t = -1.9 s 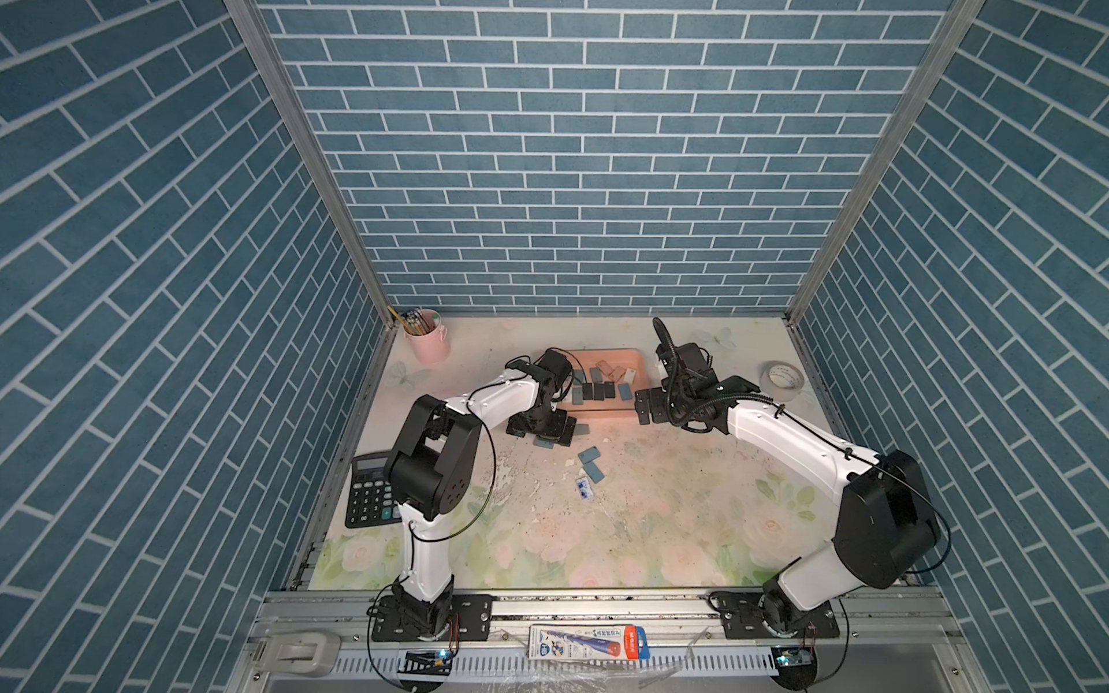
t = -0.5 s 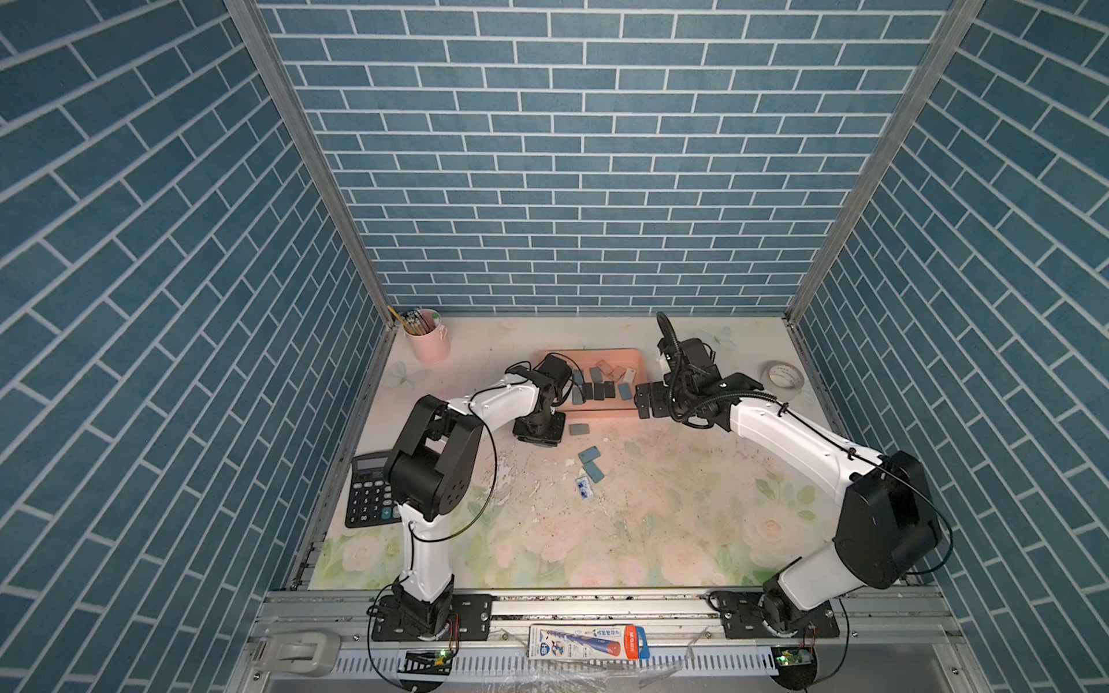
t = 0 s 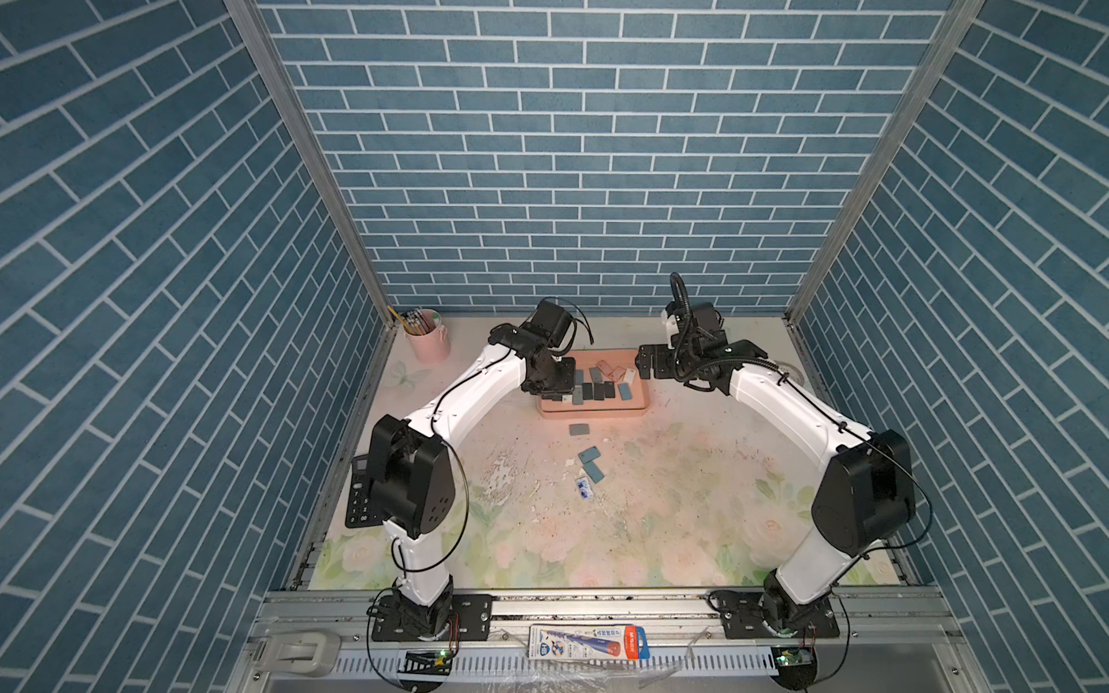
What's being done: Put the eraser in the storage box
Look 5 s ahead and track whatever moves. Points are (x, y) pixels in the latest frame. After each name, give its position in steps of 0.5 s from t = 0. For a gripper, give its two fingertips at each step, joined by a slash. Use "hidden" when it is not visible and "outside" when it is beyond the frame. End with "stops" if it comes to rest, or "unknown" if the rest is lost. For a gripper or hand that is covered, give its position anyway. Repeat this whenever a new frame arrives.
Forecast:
robot's left gripper: (553, 388)/(571, 388) (556, 389)/(573, 386) (547, 395)/(563, 393) (546, 405)/(563, 403) (545, 412)/(565, 410) (545, 395)/(571, 392) (516, 384)/(552, 362) (511, 403)/(541, 375) (510, 407)/(539, 376) (510, 396)/(539, 365) (521, 361)/(542, 323)
robot's right gripper: (638, 361)/(677, 360) (641, 355)/(680, 358) (636, 343)/(675, 345) (637, 345)/(676, 346) (637, 346)/(676, 348) (636, 350)/(675, 352) (602, 431)/(639, 420) (576, 457)/(608, 443) (579, 464)/(603, 453) (584, 452)/(598, 446) (591, 377)/(607, 375)

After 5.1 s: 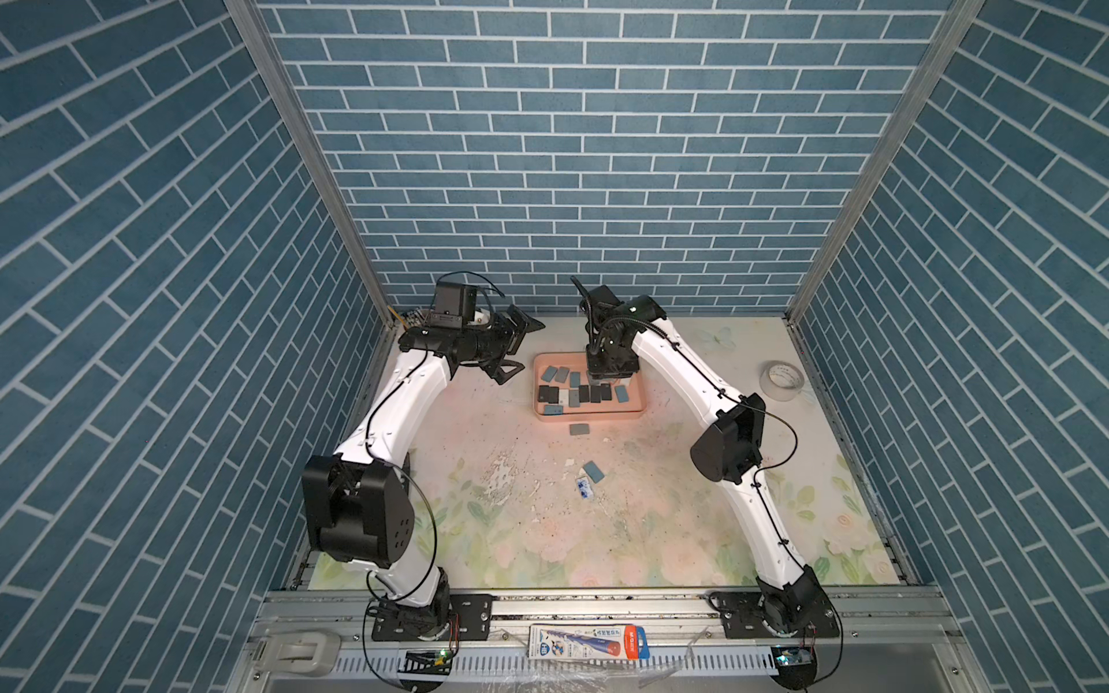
robot's left gripper: (524, 364)/(543, 326) (523, 367)/(539, 328) (522, 369)/(537, 329) (522, 371)/(537, 332) (522, 371)/(537, 332) (522, 363)/(536, 323) (528, 389)/(542, 349) (531, 403)/(543, 363) (524, 404)/(534, 363) (525, 405)/(535, 364) (535, 377)/(543, 335)
robot's right gripper: (594, 377)/(610, 376) (589, 405)/(603, 405) (582, 408)/(594, 408) (576, 408)/(589, 408) (576, 406)/(594, 406) (583, 383)/(615, 381) (617, 430)/(648, 421) (598, 459)/(622, 449) (586, 477)/(604, 467) (590, 473)/(598, 468) (599, 408)/(607, 405)

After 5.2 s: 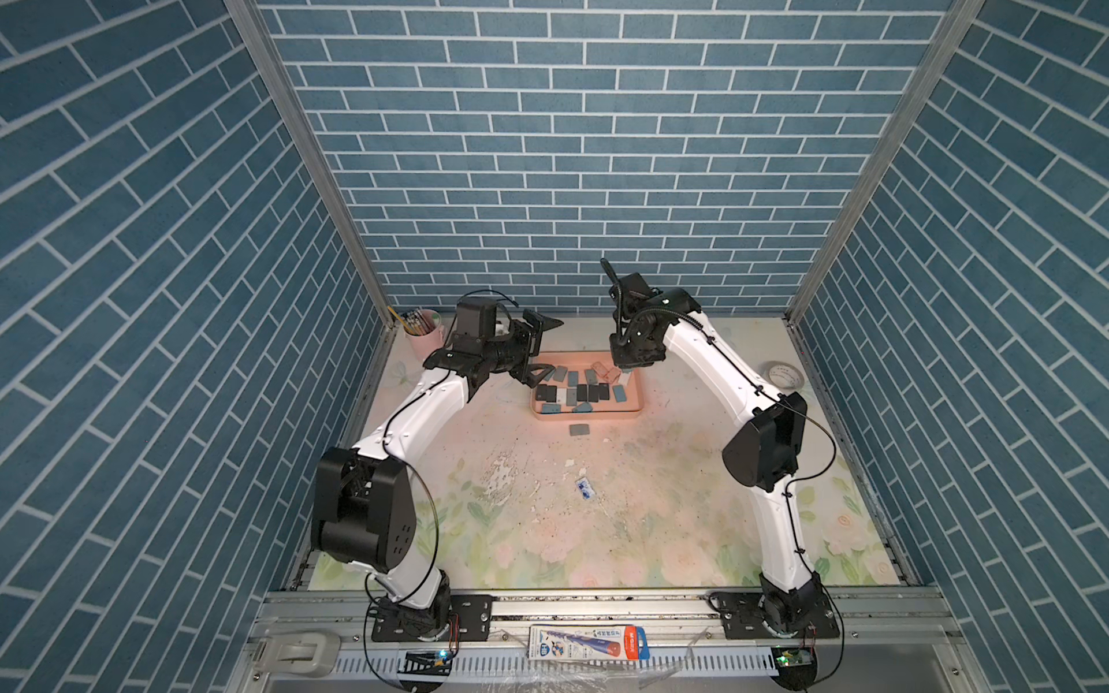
robot's left gripper: (553, 365)/(561, 323) (555, 363)/(562, 321) (554, 365)/(562, 324) (553, 366)/(560, 324) (552, 366)/(559, 324) (552, 366)/(559, 325) (549, 370)/(560, 330) (547, 376)/(560, 336) (547, 384)/(563, 344) (530, 391)/(539, 347) (523, 388)/(526, 344)
robot's right gripper: (620, 364)/(629, 363) (630, 388)/(638, 387) (628, 391)/(635, 389) (627, 394)/(634, 393) (620, 393)/(629, 392) (616, 394)/(631, 392) (614, 384)/(632, 382) (617, 372)/(638, 369) (614, 372)/(645, 366) (582, 417)/(622, 404) (563, 436)/(599, 425)

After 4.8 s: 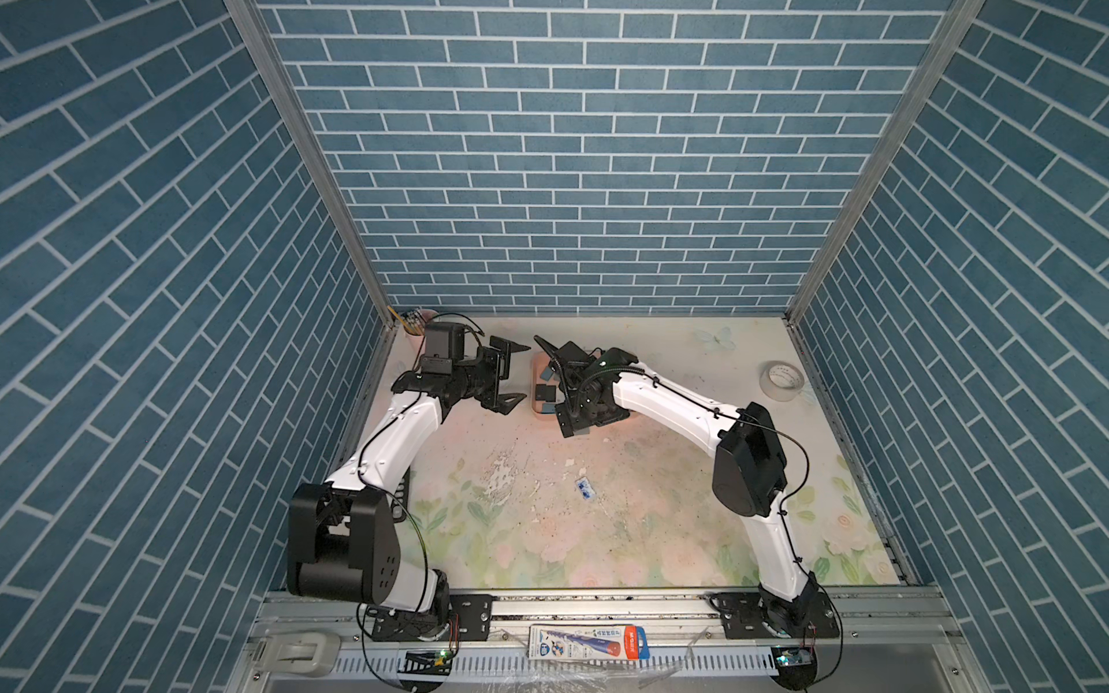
grey eraser: (579, 428) hidden hidden hidden hidden (612, 398) stops
robot's left gripper: (525, 393)/(529, 348) (523, 387)/(526, 343) (523, 389)/(526, 345) (523, 389)/(526, 344) (524, 371)/(530, 327) (534, 369)/(541, 326) (536, 365)/(543, 323) (537, 366)/(544, 323) (538, 364)/(544, 322) (537, 362)/(543, 320) (530, 373)/(538, 331)
robot's right gripper: (568, 428)/(608, 416) (562, 438)/(596, 431) (568, 429)/(589, 426) (573, 428)/(590, 426) (585, 381)/(603, 379) (604, 387)/(621, 387) (600, 401)/(616, 401) (595, 406)/(615, 406) (591, 401)/(616, 401) (592, 396)/(619, 395) (599, 386)/(635, 382)

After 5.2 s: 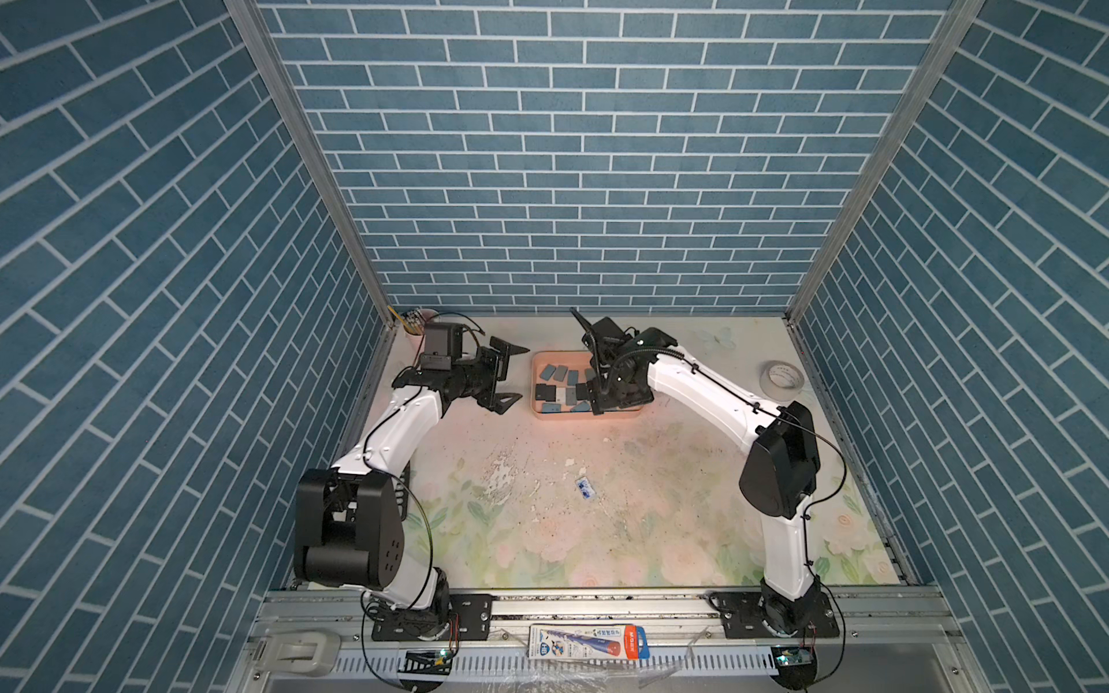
white eraser with blue sleeve: (584, 489) (584, 489) hidden hidden hidden (636, 457) (650, 457) (650, 457) (650, 457) (650, 457) (645, 424)
robot's left gripper: (521, 393)/(528, 350) (507, 426)/(512, 383) (506, 428)/(512, 385) (506, 428)/(512, 385) (507, 421)/(514, 379) (513, 411)/(521, 369) (516, 400)/(524, 358) (520, 402)/(529, 360) (526, 400)/(536, 359) stops
robot's right gripper: (597, 406)/(630, 399) (577, 479)/(603, 463) (573, 499)/(591, 485) (586, 491)/(597, 484) (599, 477)/(604, 474) (627, 457)/(641, 453) (634, 437)/(653, 435) (640, 442)/(659, 441) (639, 460)/(660, 458) (642, 462)/(657, 461) (638, 428)/(647, 427)

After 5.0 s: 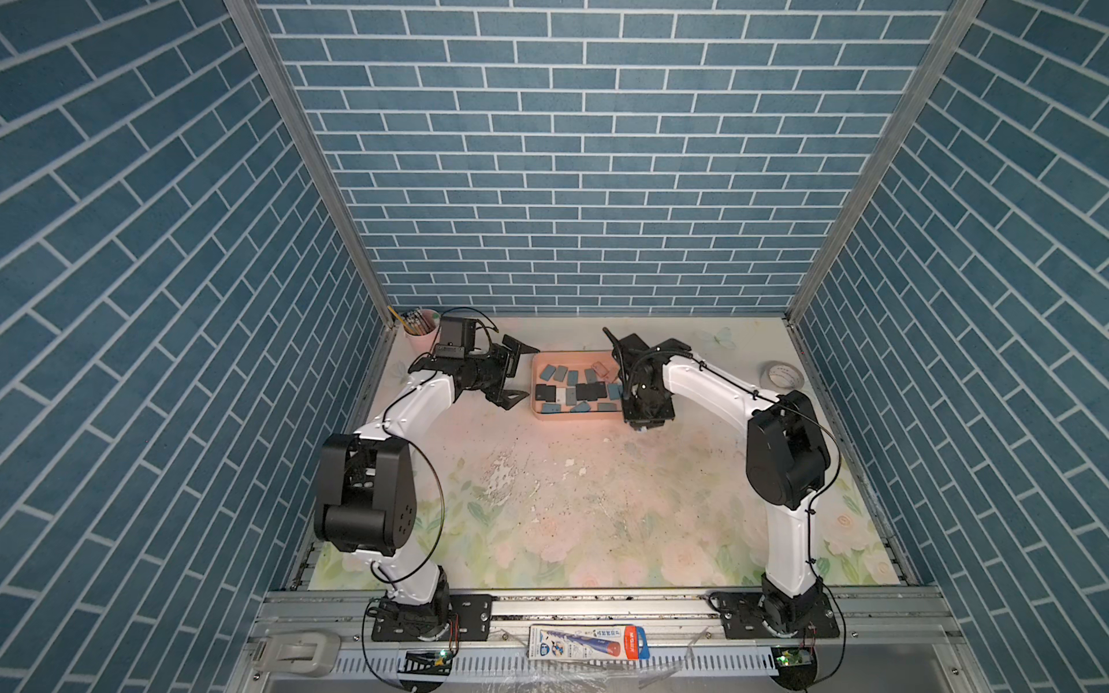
white eraser with blue sleeve: (645, 424) (638, 375) (631, 391) (631, 392) (629, 391) (627, 389) stops
robot's right gripper: (638, 428)/(647, 427) (624, 370)/(632, 371) (625, 394)/(633, 394) (627, 401)/(636, 400) (628, 394)/(637, 393) stops

